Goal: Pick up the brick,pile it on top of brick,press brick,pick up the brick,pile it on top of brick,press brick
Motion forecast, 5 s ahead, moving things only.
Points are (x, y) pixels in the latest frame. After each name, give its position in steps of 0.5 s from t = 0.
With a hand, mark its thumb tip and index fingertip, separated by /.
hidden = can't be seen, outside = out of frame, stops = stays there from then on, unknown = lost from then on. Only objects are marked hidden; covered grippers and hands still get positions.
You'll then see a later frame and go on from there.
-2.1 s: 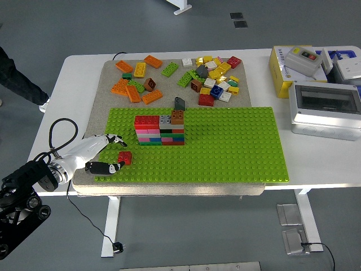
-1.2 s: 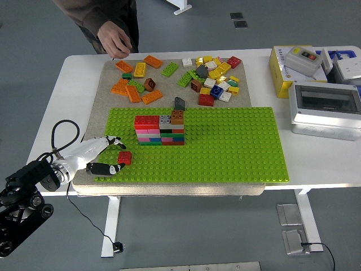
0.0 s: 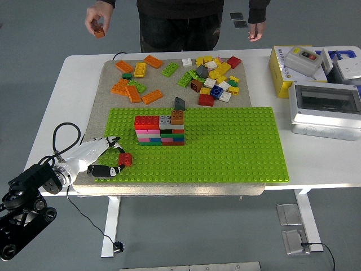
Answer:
red square brick: (125, 160) (125, 159) (126, 159) (126, 158) (125, 155) (113, 138) (106, 116) (125, 112) (143, 108) (156, 112) (161, 115)
brown square brick: (99, 32) (70, 75) (86, 80) (97, 79) (100, 78) (89, 84) (91, 115) (121, 153) (125, 157) stops
white and black robot hand: (124, 165)/(124, 153) (125, 164)/(125, 152) (126, 164)/(128, 150) (126, 164)/(129, 150) (123, 161)/(127, 149) (112, 143)/(116, 131) (105, 122)/(108, 109) (124, 118)/(127, 104) (142, 113)/(144, 100) (155, 117)/(156, 104) (161, 120)/(161, 108)
human hand on the left: (105, 32)/(94, 34) (74, 72)/(65, 77) (91, 77)/(82, 85) (101, 75)/(92, 83) (107, 75)/(95, 83) (97, 82)/(85, 88) (96, 111)/(87, 120) (122, 146)/(116, 161) (126, 150)/(117, 168) outside outside
human hand on the right: (251, 38)/(251, 41) (209, 28)/(208, 30) (203, 25)/(203, 28) (204, 27)/(204, 30) (203, 28)/(203, 30) (202, 27)/(202, 29) (196, 18)/(196, 20) (190, 8)/(190, 11) (191, 17)/(191, 21) (192, 44)/(195, 49) (148, 42)/(146, 45)

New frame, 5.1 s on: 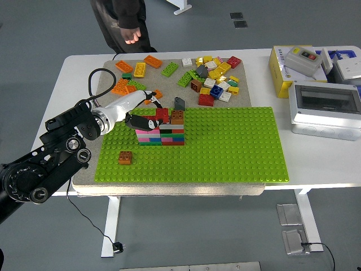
white and black robot hand: (162, 120)/(162, 108) (164, 123)/(164, 110) (165, 122)/(164, 110) (167, 123)/(165, 110) (168, 124)/(166, 111) (168, 124)/(166, 111) (167, 124)/(167, 110) (167, 125)/(168, 109) (168, 125)/(168, 105) (170, 124)/(166, 98) (172, 106)/(162, 89)
human hand on the right: (137, 40)/(133, 42) (43, 23)/(41, 25) outside outside outside outside outside outside outside outside outside

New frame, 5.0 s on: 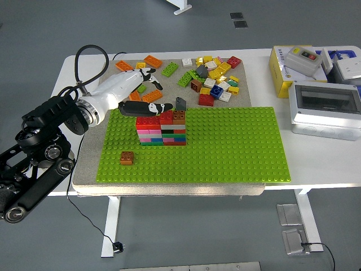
white and black robot hand: (172, 106)/(162, 89) (182, 117)/(171, 104) (180, 121)/(169, 110) (178, 124)/(167, 113) (177, 125)/(167, 114) (177, 119)/(167, 110) (151, 97)/(144, 81) (122, 112)/(117, 91) (118, 140)/(114, 119) (114, 163)/(111, 142) (113, 165)/(111, 145)

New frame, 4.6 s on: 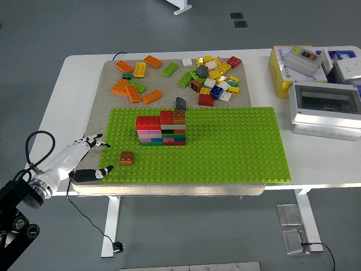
brown square brick: (127, 158) (127, 158) (127, 158) (127, 158) (127, 158) (127, 158) (127, 158) (127, 158) (128, 158) (127, 156) (112, 139)
blue square brick: (217, 92) (217, 92) (217, 92) (217, 92) (217, 92) (217, 92) (217, 92) (217, 92) (217, 92) (217, 92) (187, 76)
white and black robot hand: (113, 167)/(110, 147) (113, 164)/(111, 144) (121, 159)/(119, 139) (122, 160)/(121, 141) (123, 160)/(121, 141) (125, 164)/(124, 145) (128, 166)/(126, 148) (129, 166)/(127, 150) (128, 164)/(127, 150) (127, 161)/(128, 148) (112, 145)/(113, 132)
human hand on the left: outside outside outside outside outside outside outside outside (64, 26)/(67, 33) (165, 54)/(162, 63) (193, 71)/(186, 79)

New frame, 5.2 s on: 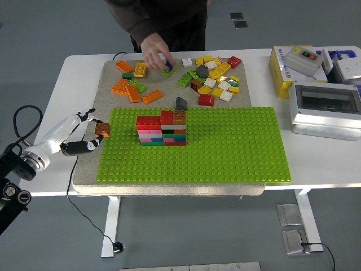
brown square brick: (103, 130) (125, 113) (138, 116) (146, 116) (150, 115) (154, 117) stops
blue square brick: (168, 66) (91, 94) (110, 139) (116, 158) stops
white and black robot hand: (103, 136)/(104, 123) (124, 120)/(126, 106) (137, 121)/(139, 108) (145, 121)/(146, 109) (149, 121)/(150, 108) (153, 123)/(154, 109) (155, 124)/(155, 110) stops
human hand on the left: (173, 64)/(168, 69) (95, 89)/(85, 99) (111, 132)/(107, 144) (98, 110)/(89, 121) (65, 55)/(60, 57) outside outside outside outside outside outside
human hand on the right: (208, 5)/(207, 7) (237, 23)/(236, 27) outside outside (184, 20)/(181, 22) (138, 28)/(135, 30) (36, 41)/(33, 44) outside outside outside outside

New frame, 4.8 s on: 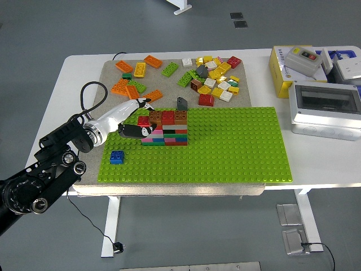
white and black robot hand: (156, 125)/(155, 111) (156, 125)/(156, 110) (158, 127)/(156, 110) (156, 121)/(150, 96) (164, 120)/(156, 104) (166, 122)/(157, 110) (165, 124)/(157, 114) (165, 126)/(157, 115) (164, 125)/(156, 115) (159, 108)/(151, 98) (111, 100)/(104, 66)

